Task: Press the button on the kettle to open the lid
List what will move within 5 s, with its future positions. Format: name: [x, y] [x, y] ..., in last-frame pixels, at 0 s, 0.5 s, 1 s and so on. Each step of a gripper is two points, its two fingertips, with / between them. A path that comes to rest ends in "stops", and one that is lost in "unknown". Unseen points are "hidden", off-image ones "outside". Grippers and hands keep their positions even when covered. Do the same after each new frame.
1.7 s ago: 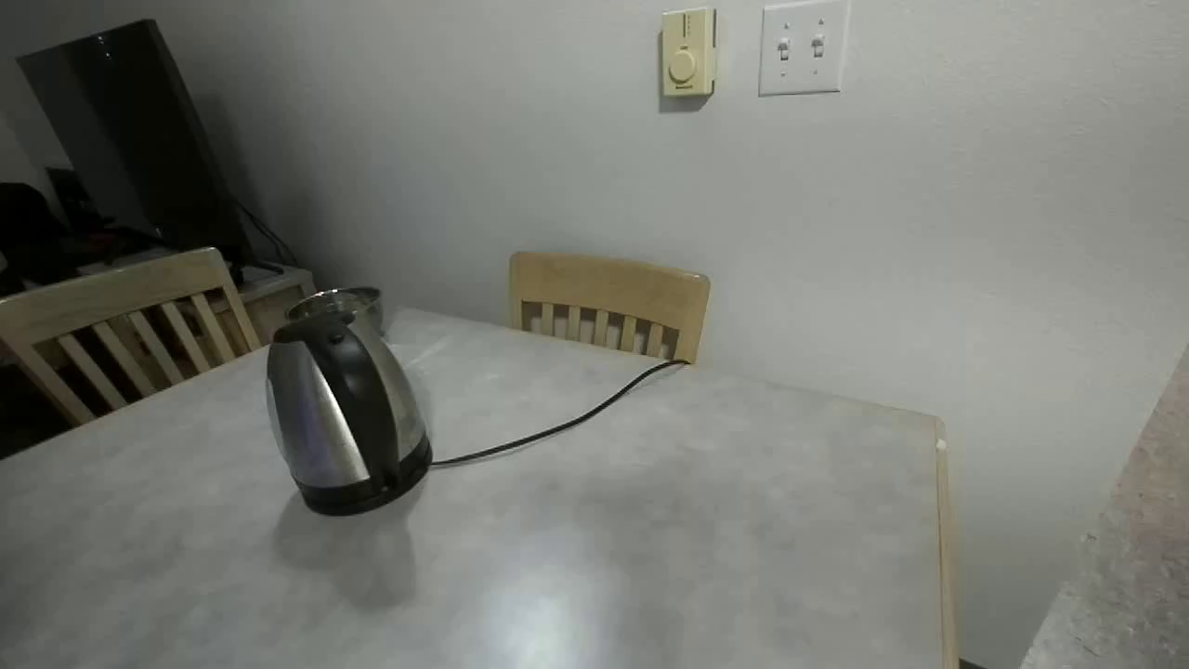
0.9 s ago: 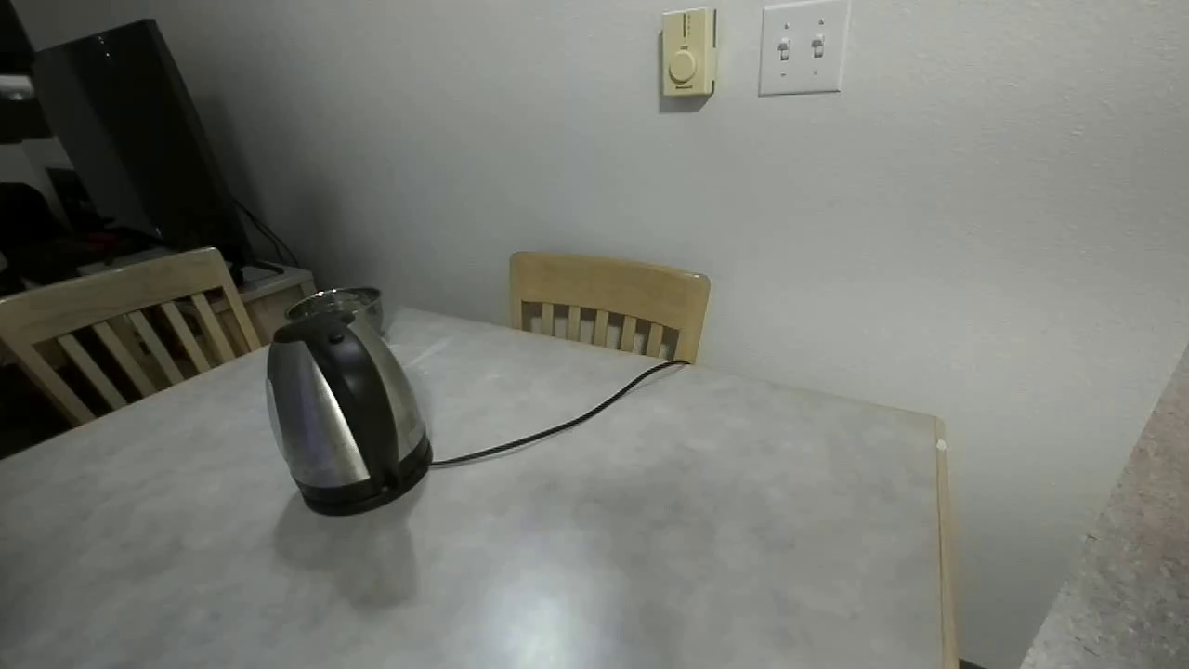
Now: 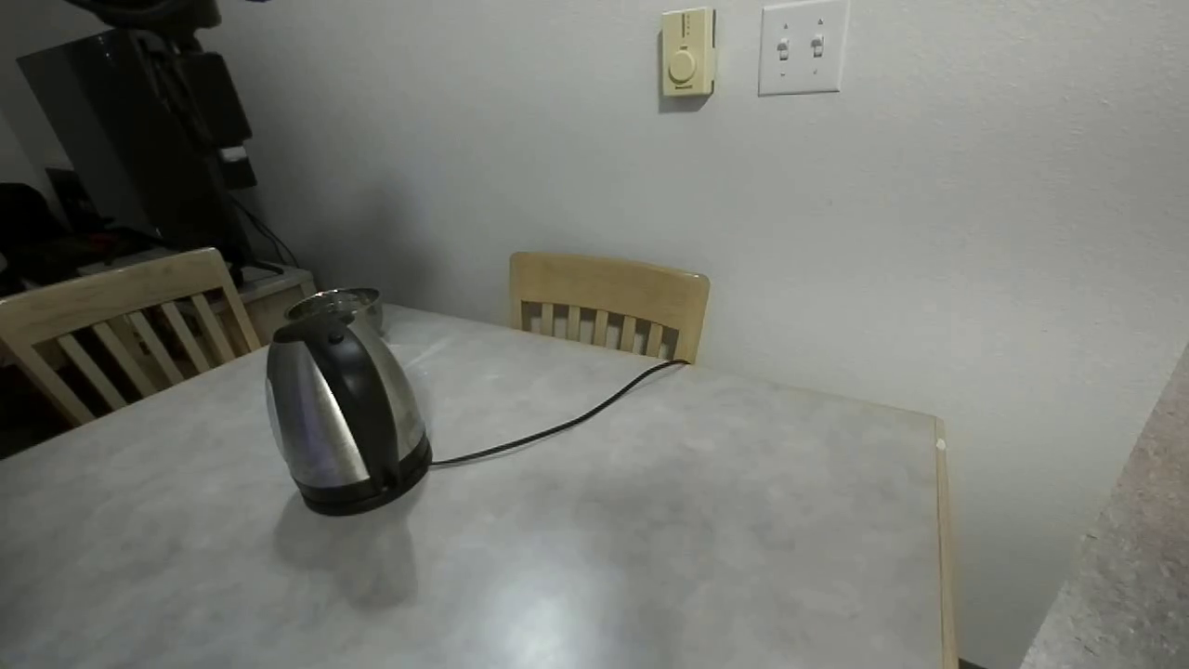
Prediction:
gripper: [244, 183]/[208, 156] [296, 225]/[281, 191] [303, 248]/[310, 210] [317, 269]/[326, 253] [331, 278]/[332, 277] [329, 294]/[330, 293] [338, 308]/[339, 307] [340, 316]/[340, 316] [340, 314]/[341, 314] [350, 334]/[351, 333] [355, 332]/[356, 332]

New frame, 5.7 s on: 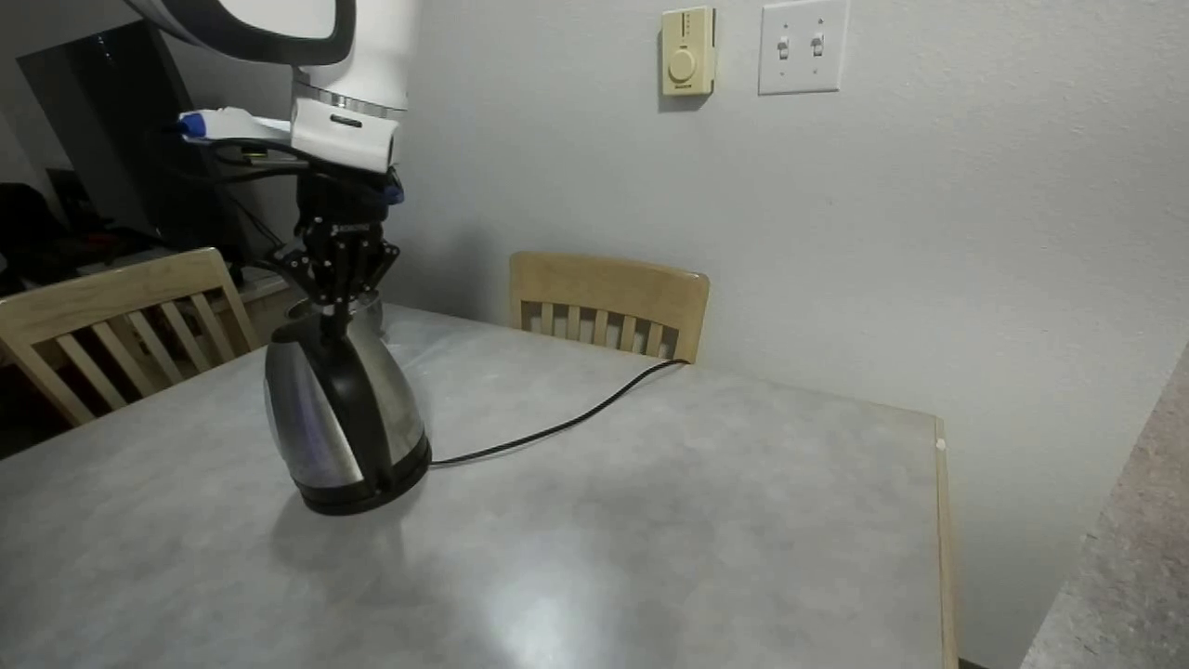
gripper: [335, 335]/[335, 335] [330, 332]/[331, 332] [327, 331]/[327, 330] [332, 330]/[332, 329] [322, 329]/[323, 329] [325, 338]/[326, 338] [337, 332]/[337, 332] [355, 332]/[355, 332] [371, 338]/[371, 338] [368, 327]/[368, 327] [328, 342]/[329, 342]

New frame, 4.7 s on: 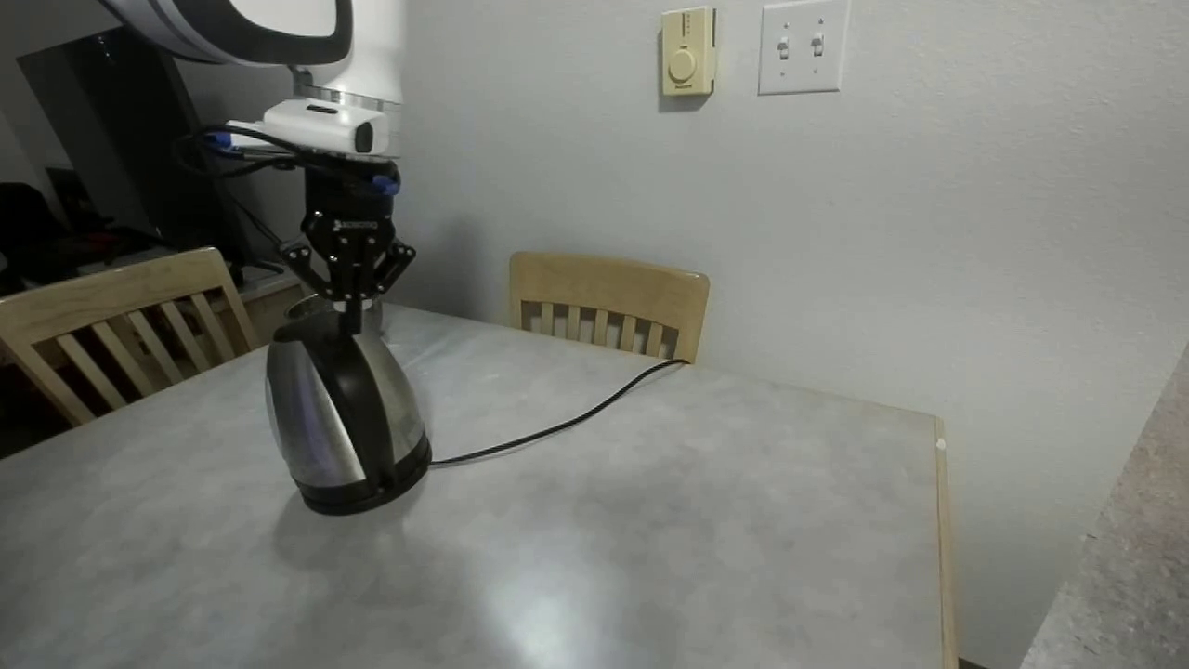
black kettle lid: [312, 325] [310, 327] [312, 326] [314, 325] [310, 316] [306, 306] [303, 295] stops
gripper: [352, 333]/[352, 333] [324, 343]/[325, 343] [314, 338]/[315, 338] [304, 341]/[305, 341] [307, 342]/[308, 341] [319, 341]/[320, 341] [332, 337]/[333, 337] [351, 318]/[352, 318] [347, 296]/[348, 296] [337, 299]/[362, 291] [325, 286]/[372, 262]

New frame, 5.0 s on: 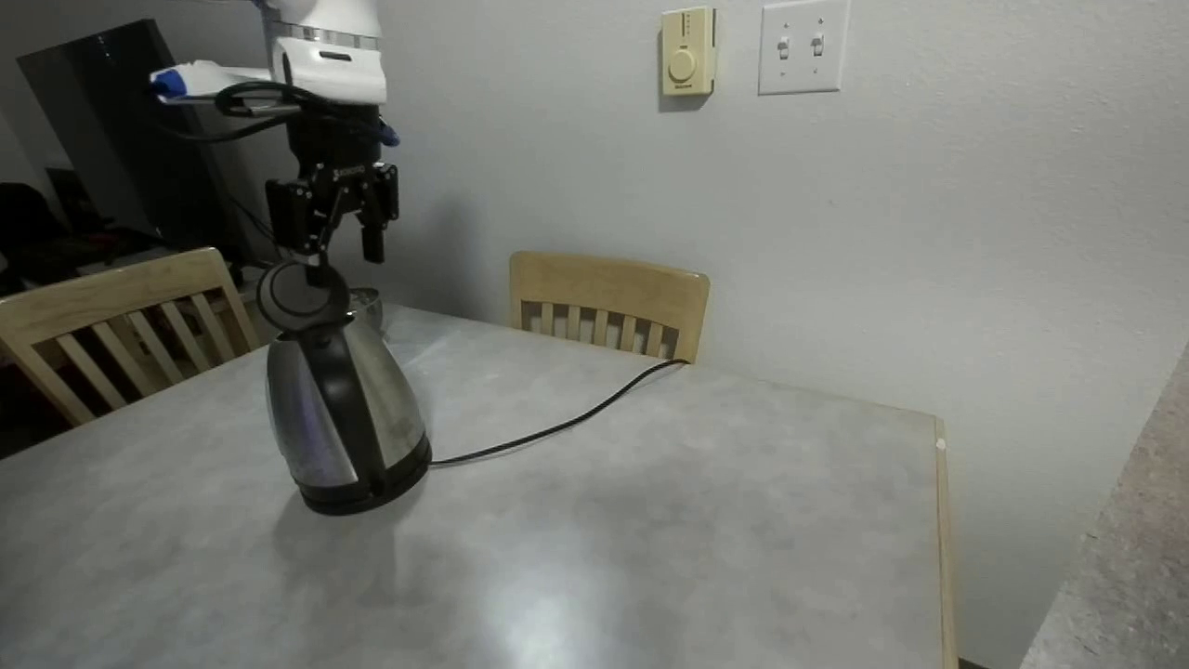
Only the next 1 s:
gripper: [325, 286]/[372, 262] [318, 243]/[361, 215] [305, 225]/[347, 197]

